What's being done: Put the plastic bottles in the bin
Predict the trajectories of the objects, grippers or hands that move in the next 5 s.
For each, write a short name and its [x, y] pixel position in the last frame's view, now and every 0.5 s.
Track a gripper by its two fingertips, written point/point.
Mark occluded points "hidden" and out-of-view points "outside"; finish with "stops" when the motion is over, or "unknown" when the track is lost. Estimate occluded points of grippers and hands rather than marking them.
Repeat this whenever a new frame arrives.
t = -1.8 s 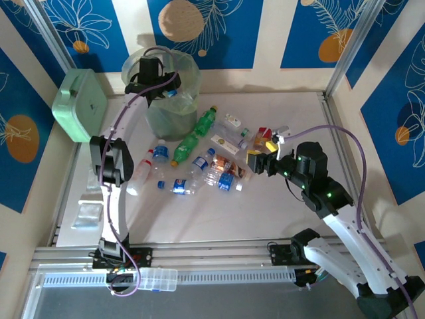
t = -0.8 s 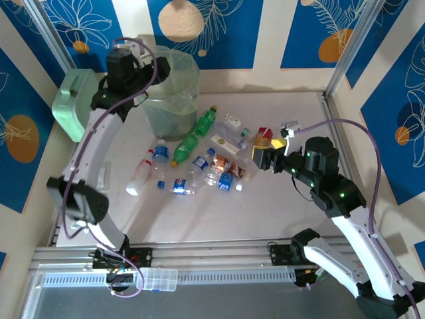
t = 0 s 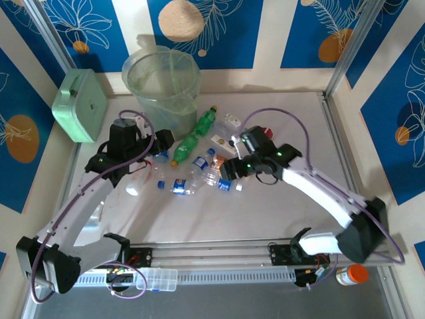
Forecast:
clear bottle with blue label and white cap: [221, 180] [221, 180] [219, 185] [217, 186] [219, 176] [220, 159] [220, 155] [221, 159] [222, 158] [203, 118] [171, 76]
robot's left gripper: [157, 141]/[172, 136] [156, 145]/[171, 144] [156, 145]/[171, 144] [155, 145]/[171, 144] [156, 146]/[173, 145] [185, 139]/[196, 140] [210, 145]/[214, 151] [224, 147]/[224, 152] [226, 144]/[227, 150] [201, 108]/[210, 113] [154, 50]/[168, 49]
robot's right gripper: [225, 172]/[241, 165] [217, 177]/[232, 169] [214, 191]/[228, 180] [217, 197]/[227, 189] [218, 190]/[227, 182] [215, 166]/[224, 160] [215, 170]/[221, 165] [217, 176]/[222, 170] [218, 179]/[228, 167] [234, 173]/[248, 157] [231, 171]/[246, 157]

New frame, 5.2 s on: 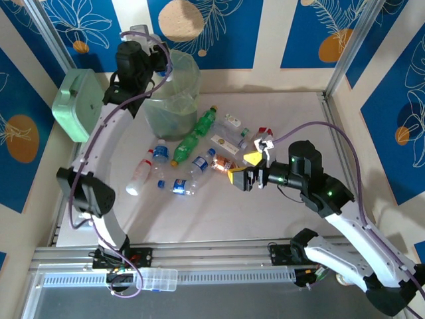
clear bottle with blue label and white cap: [157, 65] [162, 82] [166, 99] [168, 110] [169, 119] stops
whitish bottle with red cap: [140, 174] [140, 174] [140, 174] [140, 174] [140, 174] [140, 174] [139, 174] [136, 173] [133, 166] [126, 141] [140, 97]
robot's left gripper: [147, 47]/[161, 45] [152, 67]/[165, 66] [154, 82]/[171, 82] [140, 59]/[163, 58] [115, 105]/[139, 98] [119, 154]/[140, 146] [127, 170]/[147, 161] [131, 177]/[147, 166] [132, 171]/[141, 164] [126, 142]/[134, 136] [133, 92]/[144, 91]
robot's right gripper: [229, 170]/[245, 157] [226, 170]/[242, 157] [227, 168]/[243, 156] [233, 169]/[250, 155] [237, 176]/[253, 163] [238, 182]/[254, 170] [238, 186]/[253, 174] [238, 186]/[254, 175] [239, 186]/[254, 175] [239, 183]/[255, 172] [239, 179]/[254, 168]

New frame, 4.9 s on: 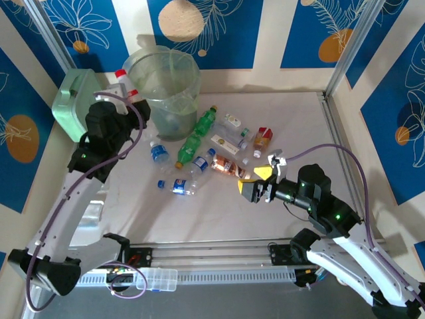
whitish bottle with red cap: [137, 105] [150, 66] [153, 58] [156, 79] [157, 87] [156, 95] stops
brown-labelled bottle with cream cap: [230, 167] [230, 167] [230, 167] [230, 167] [230, 167] [230, 167] [230, 167] [230, 167] [230, 167] [228, 171] [227, 176]
robot's left gripper: [133, 103]/[143, 101] [145, 65]/[156, 63] [146, 55]/[156, 54] [153, 82]/[162, 80] [148, 86]/[165, 82] [140, 68]/[160, 62] [147, 79]/[165, 74] [152, 129]/[169, 125] [148, 136]/[164, 132] [151, 136]/[168, 131] [153, 137]/[168, 132]
robot's right gripper: [239, 180]/[255, 169] [237, 177]/[253, 167] [233, 174]/[251, 165] [228, 173]/[246, 165] [228, 172]/[246, 165] [228, 169]/[246, 160] [232, 170]/[250, 162] [223, 169]/[243, 161] [216, 165]/[235, 157] [217, 172]/[232, 163] [220, 177]/[230, 170]

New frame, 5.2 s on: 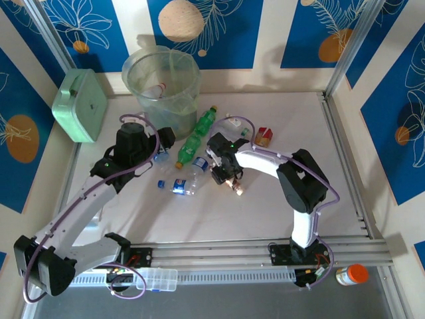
brown-labelled bottle with cream cap: [227, 177] [228, 171] [229, 165] [231, 164] [234, 165] [219, 132] [190, 79] [169, 61] [167, 68] [168, 81] [172, 94]
robot's left gripper: [154, 137]/[170, 132] [177, 137]/[192, 136] [214, 146]/[220, 152] [230, 151]/[236, 159] [238, 152]/[242, 157] [229, 120]/[236, 126] [182, 60]/[192, 60] [149, 40]/[158, 35] [163, 68]/[171, 62] [160, 76]/[175, 68] [149, 62]/[165, 54]
robot's right gripper: [221, 179]/[230, 172] [219, 164]/[229, 159] [222, 163]/[230, 158] [223, 168]/[230, 163] [226, 170]/[233, 165] [233, 170]/[247, 159] [237, 167]/[252, 157] [231, 165]/[247, 157] [226, 163]/[241, 156] stops

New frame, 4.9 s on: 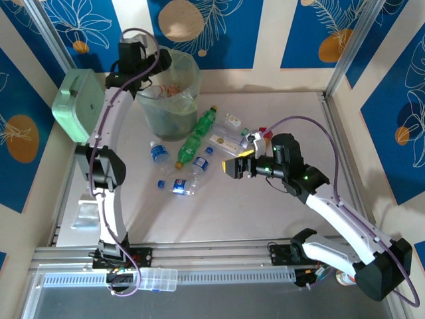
bottle with red and amber label: [262, 141] [262, 141] [262, 141] [262, 141] [262, 141] [263, 141] [261, 143] [250, 143] [236, 153] [227, 162] [224, 164]
robot's left gripper: [150, 65]/[166, 57] [171, 90]/[186, 84] [168, 128]/[184, 125] [166, 135]/[183, 132] [167, 133]/[184, 130] [168, 133]/[185, 130] [169, 133]/[185, 130] [178, 134]/[193, 132] [203, 135]/[213, 140] [217, 147]/[225, 156] [221, 153]/[225, 158]
robot's right gripper: [224, 163]/[239, 156] [231, 165]/[248, 159] [253, 142]/[273, 150] [257, 129]/[275, 138] [258, 135]/[273, 142] [259, 139]/[274, 145] [263, 146]/[275, 152] [247, 140]/[259, 141] [230, 153]/[239, 148] [219, 166]/[226, 157] [215, 169]/[222, 160]

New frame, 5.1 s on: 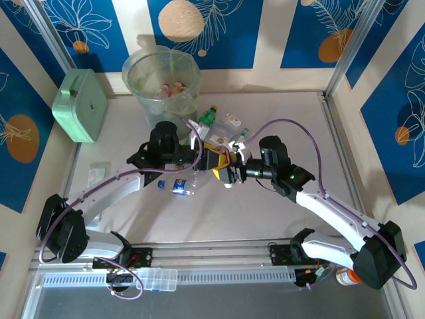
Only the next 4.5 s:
bottle with red and amber label: [224, 163] [215, 138] [180, 85] [165, 75] [170, 86] [174, 91] [178, 95] stops
robot's left gripper: [221, 153]/[225, 158] [213, 134]/[220, 140] [163, 65]/[174, 64] [151, 57]/[161, 51] [161, 90]/[171, 85] [161, 88]/[175, 81] [149, 71]/[167, 64] [163, 127]/[182, 124] [163, 144]/[182, 144] [166, 144]/[184, 145]
robot's right gripper: [215, 169]/[222, 160] [220, 166]/[233, 149] [233, 160]/[248, 141] [236, 157]/[252, 144] [232, 156]/[248, 144] [232, 154]/[249, 143] [236, 152]/[253, 143] [236, 156]/[254, 155] [229, 145]/[246, 146] [227, 147]/[244, 145]

